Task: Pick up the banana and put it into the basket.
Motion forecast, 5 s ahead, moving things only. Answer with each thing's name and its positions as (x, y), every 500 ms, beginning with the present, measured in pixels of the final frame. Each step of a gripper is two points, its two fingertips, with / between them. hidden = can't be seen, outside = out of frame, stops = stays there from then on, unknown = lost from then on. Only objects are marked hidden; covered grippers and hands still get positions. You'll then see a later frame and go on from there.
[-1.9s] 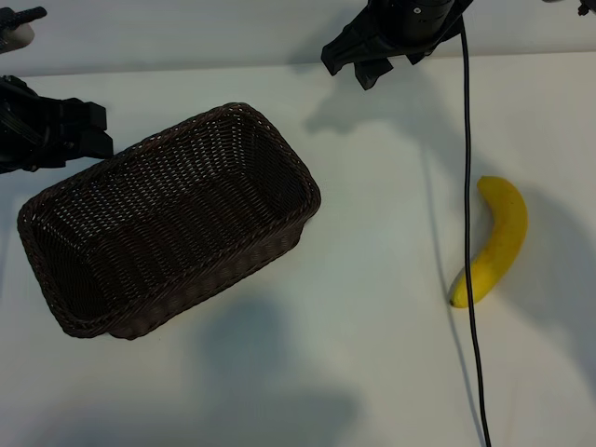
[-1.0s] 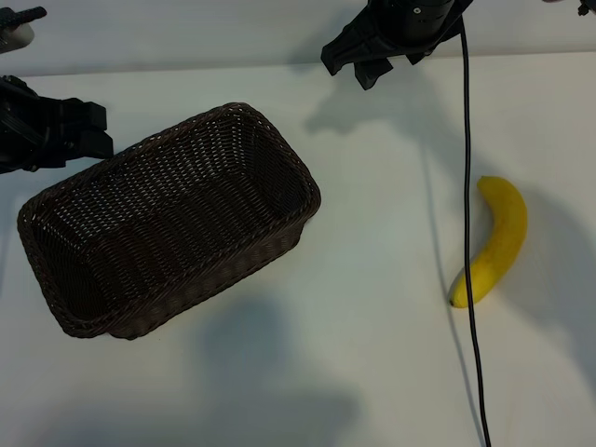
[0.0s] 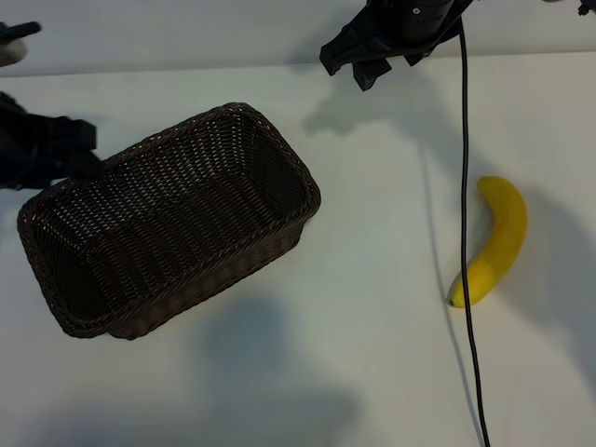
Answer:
dark brown wicker basket: (170, 221) (170, 221) (170, 221) (170, 221) (170, 221) (185, 224) (186, 239) (183, 257) (180, 276) (187, 263) (186, 251)
robot's left gripper: (53, 176)/(98, 169) outside/(11, 217) outside/(26, 235) (13, 273)/(57, 244) (51, 280)/(91, 254) (84, 276)/(111, 256) (85, 273)/(112, 255) (85, 239)/(113, 225) (87, 220)/(116, 209) (94, 211)/(121, 198) (95, 199)/(119, 185)

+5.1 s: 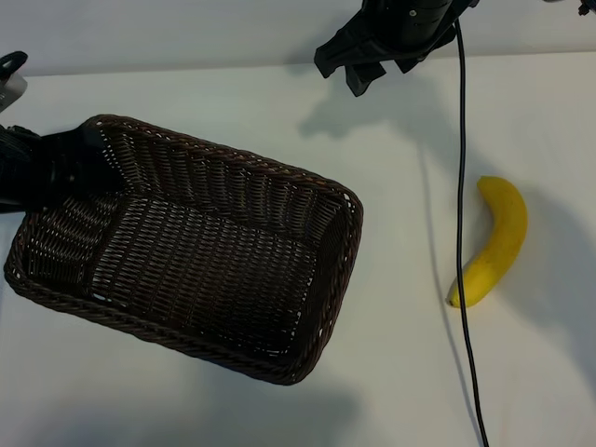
dark brown wicker basket: (185, 249) (183, 217) (197, 180) (228, 174) (243, 164) (247, 171) (253, 182) (256, 188) (263, 199) (267, 201) (267, 201)
robot's left gripper: (95, 197)/(119, 182) (85, 180)/(109, 164) (95, 160)/(115, 140) (128, 145)/(147, 125) (142, 149)/(161, 129) (151, 167)/(170, 148) (158, 176)/(176, 156) (162, 179)/(180, 159) (158, 178)/(187, 147) (144, 202)/(177, 179) (88, 178)/(127, 160)

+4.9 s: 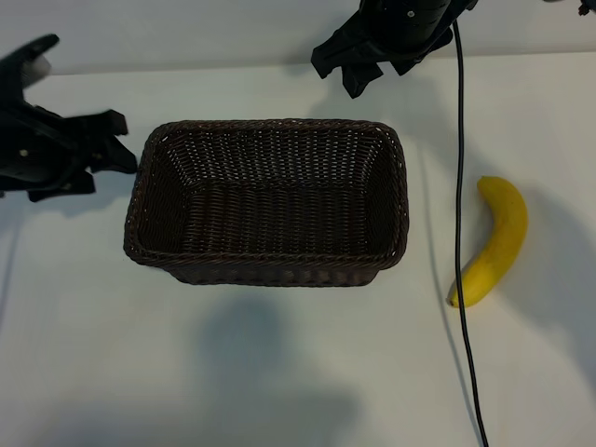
robot's left gripper: (96, 184)/(134, 166) (68, 150)/(109, 132) (64, 142)/(105, 124) (64, 141)/(105, 123) (61, 135)/(102, 116) (60, 133)/(102, 114) (60, 133)/(102, 114) (60, 133)/(102, 115) stops
robot's right gripper: (353, 88)/(393, 69) (341, 92)/(381, 76) (341, 92)/(382, 76) (409, 26)/(455, 8) (511, 5)/outside (528, 127)/(576, 114) (520, 184)/(565, 177) (513, 221)/(557, 215) (489, 219)/(532, 218) (487, 223)/(529, 220) (487, 238)/(527, 235)

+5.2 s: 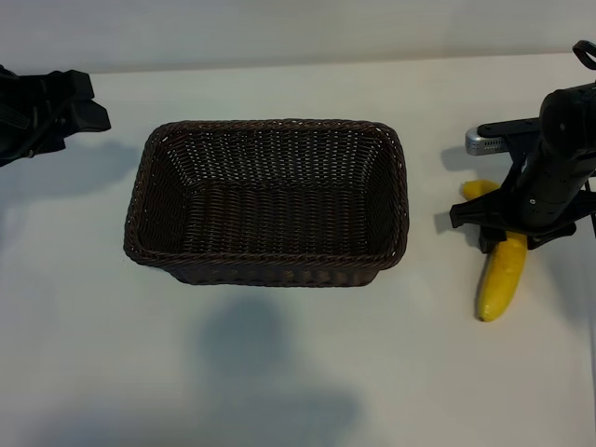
yellow banana: (502, 245) (506, 243) (511, 214) (516, 170) (488, 181) (407, 192) (347, 188) (325, 184) (303, 183) (279, 184) (276, 200)
robot's right gripper: (487, 248)/(525, 244) (492, 249)/(522, 246) (497, 210)/(528, 207) (506, 171)/(538, 168) (480, 181)/(512, 175) (390, 191)/(419, 180) (327, 190)/(355, 177) (313, 188)/(338, 170) (289, 191)/(306, 166) (264, 188)/(279, 163) (265, 215)/(278, 191)

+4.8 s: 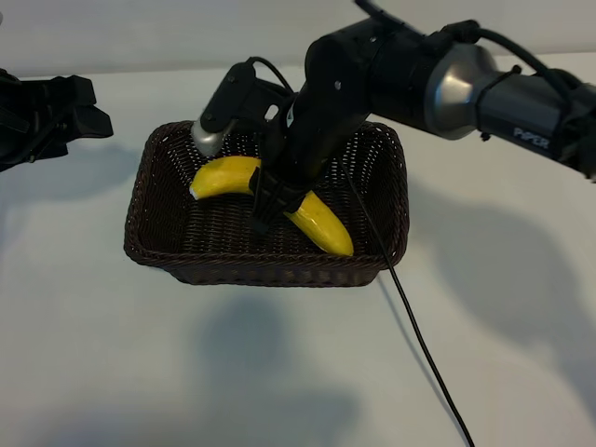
yellow banana: (277, 196) (273, 209) (270, 222) (264, 234) stops
robot's left gripper: (65, 143)/(106, 126) (65, 143)/(106, 126) (65, 141)/(106, 125) (64, 140)/(106, 124) (62, 136)/(104, 120) (62, 134)/(103, 119) (62, 134)/(103, 119) (61, 132)/(103, 117) (59, 128)/(101, 113) (57, 125)/(99, 110) (60, 123)/(101, 107)
robot's right gripper: (264, 207)/(278, 182) (267, 230)/(280, 206) (265, 228)/(278, 205) (263, 242)/(289, 203) (272, 190)/(302, 155) (304, 110)/(343, 82) (315, 87)/(356, 65) (327, 81)/(370, 59) (339, 73)/(382, 54) (331, 75)/(375, 58) (321, 98)/(362, 82)

